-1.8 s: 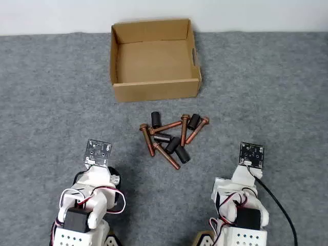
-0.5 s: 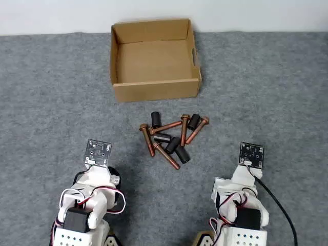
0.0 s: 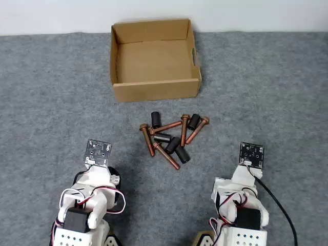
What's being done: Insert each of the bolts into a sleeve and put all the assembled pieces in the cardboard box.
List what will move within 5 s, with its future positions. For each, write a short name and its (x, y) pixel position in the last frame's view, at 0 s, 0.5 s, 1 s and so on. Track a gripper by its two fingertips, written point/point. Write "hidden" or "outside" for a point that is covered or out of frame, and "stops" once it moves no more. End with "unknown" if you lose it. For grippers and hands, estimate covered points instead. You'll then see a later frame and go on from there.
right gripper: (227, 184)/(231, 184) (227, 184)/(231, 184) (227, 178)/(232, 179) (226, 169)/(232, 169) (209, 163)/(218, 160) (180, 160)/(195, 152) (180, 160)/(192, 152) (179, 159)/(190, 153) (218, 159)/(230, 156) (243, 169)/(256, 170) (244, 173)/(257, 176)

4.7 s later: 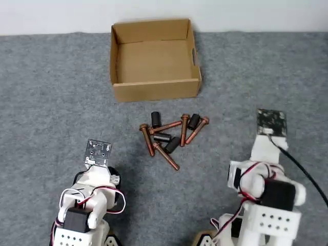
black sleeve: hidden hidden (248, 172) (248, 172) (248, 173) (249, 172) (249, 171) (249, 171) (249, 171) (248, 171) (237, 170)
copper bolt: (147, 139) (147, 139) (147, 139) (147, 139) (147, 139) (147, 139) (147, 139) (146, 140) (145, 142) (145, 143) (143, 129)
left gripper: (108, 172)/(112, 173) (106, 166)/(110, 167) (104, 161)/(108, 162) (97, 136)/(101, 137) (110, 146)/(114, 148) (137, 137)/(147, 139) (135, 130)/(154, 129) (135, 132)/(153, 130) (136, 136)/(151, 135) (141, 135)/(148, 135) (139, 120)/(147, 121)
right gripper: (245, 175)/(258, 177) (243, 172)/(256, 176) (241, 169)/(255, 175) (240, 168)/(254, 174) (240, 169)/(254, 175) (240, 168)/(255, 174) (241, 167)/(256, 173) (241, 166)/(256, 172) (241, 166)/(256, 172) (240, 166)/(255, 171) (229, 166)/(244, 170)

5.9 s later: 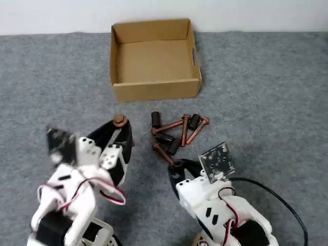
black sleeve: (177, 168) (173, 167) (168, 166) (163, 166) (165, 166) (163, 166) (170, 162) (177, 117) (179, 70) (177, 52) hidden
copper bolt: (124, 128) (132, 134) (140, 140) (149, 147) (158, 155) (161, 160) (170, 157) (179, 112) (181, 66) (178, 50) hidden
left gripper: (115, 122)/(127, 124) (123, 128)/(135, 130) (131, 134)/(143, 136) (138, 139)/(151, 142) (150, 148)/(162, 152) (153, 153)/(167, 163) (131, 145)/(156, 155) (107, 149)/(117, 153) (96, 151)/(100, 152) stops
right gripper: (171, 167)/(183, 162) (166, 167)/(178, 161) (161, 166)/(173, 159) (155, 166)/(168, 157) (157, 167)/(169, 156) (157, 167)/(169, 156) (163, 162)/(178, 152) (170, 115)/(184, 111) (172, 68)/(185, 67) (171, 54)/(184, 52) (175, 69)/(188, 66)

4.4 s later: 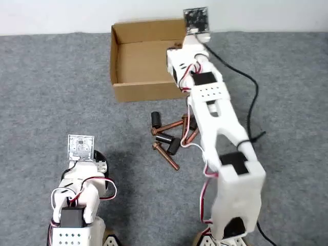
black sleeve: (177, 52) hidden hidden hidden (180, 73) stops
copper bolt: (178, 50) hidden hidden hidden (180, 74) stops
black sleeve: (194, 121) (194, 121) (194, 121) (194, 121) (194, 121) (194, 122) (193, 122) (193, 112) (201, 111) (219, 137) (232, 158)
left gripper: (95, 151)/(99, 152) (95, 151)/(99, 152) (93, 151)/(97, 153) (93, 151)/(97, 153) (93, 151)/(97, 153) (93, 151)/(97, 153) (93, 151)/(97, 153) (93, 151)/(97, 153) (93, 151)/(97, 153) (100, 143)/(104, 144) (116, 137)/(121, 138)
right gripper: (170, 51)/(183, 49) (174, 68)/(187, 66) (177, 72)/(194, 70) (180, 92)/(197, 90) (183, 110)/(200, 108) (185, 119)/(202, 118) (187, 122)/(201, 122) (187, 112)/(199, 112) (196, 111)/(208, 111) (211, 136)/(225, 139) (223, 157)/(239, 162)

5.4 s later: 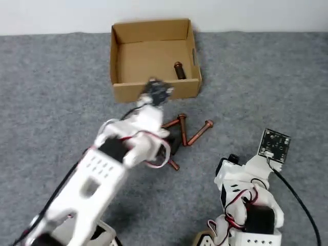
black sleeve: (233, 160) (233, 160) (233, 160) (233, 160) (233, 160) (233, 160) (223, 162) (200, 164) (177, 170) (167, 171) (164, 169)
copper bolt: (200, 132) (200, 132) (200, 132) (200, 132) hidden hidden (203, 116) (166, 127) (144, 130) (139, 133) (141, 136)
left gripper: (159, 139)/(165, 143) (183, 130)/(192, 136) (188, 129)/(198, 135) (193, 127)/(203, 134) (199, 121)/(207, 128) (205, 115)/(211, 120) (202, 112)/(208, 117) (162, 124)/(171, 129) (139, 130)/(147, 133) (134, 133)/(142, 135) (137, 137)/(145, 138)
right gripper: (224, 159)/(240, 165) (224, 159)/(240, 165) (224, 159)/(240, 165) (224, 159)/(240, 165) (224, 159)/(240, 165) (224, 159)/(240, 165) (214, 163)/(230, 166) (192, 166)/(207, 166) (170, 173)/(184, 168) (159, 174)/(173, 167) (156, 171)/(170, 163)

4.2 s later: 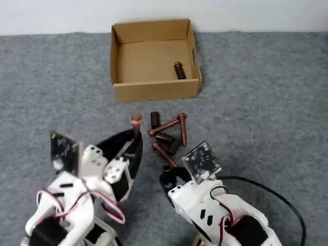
black sleeve: (169, 172) (166, 170) (163, 168) (160, 166) (159, 166) (164, 130) (169, 94) (174, 58) hidden hidden hidden
copper bolt: (137, 130) (140, 134) (142, 138) (145, 142) (156, 157) (162, 123) (168, 90) (175, 56) (165, 63) (155, 70) hidden
left gripper: (133, 131)/(140, 134) (135, 135)/(143, 137) (138, 138)/(146, 140) (140, 141)/(149, 142) (148, 156)/(161, 165) (130, 152)/(141, 158) (113, 148)/(120, 152) (95, 144)/(100, 145) (96, 146)/(100, 147) stops
right gripper: (161, 176)/(175, 170) (158, 173)/(172, 166) (155, 169)/(168, 161) (151, 166)/(165, 157) (152, 167)/(165, 157) (156, 131)/(170, 125) (161, 96)/(176, 92) (166, 61)/(181, 59) (158, 68)/(172, 65) (151, 74)/(163, 70) (145, 82)/(161, 76)

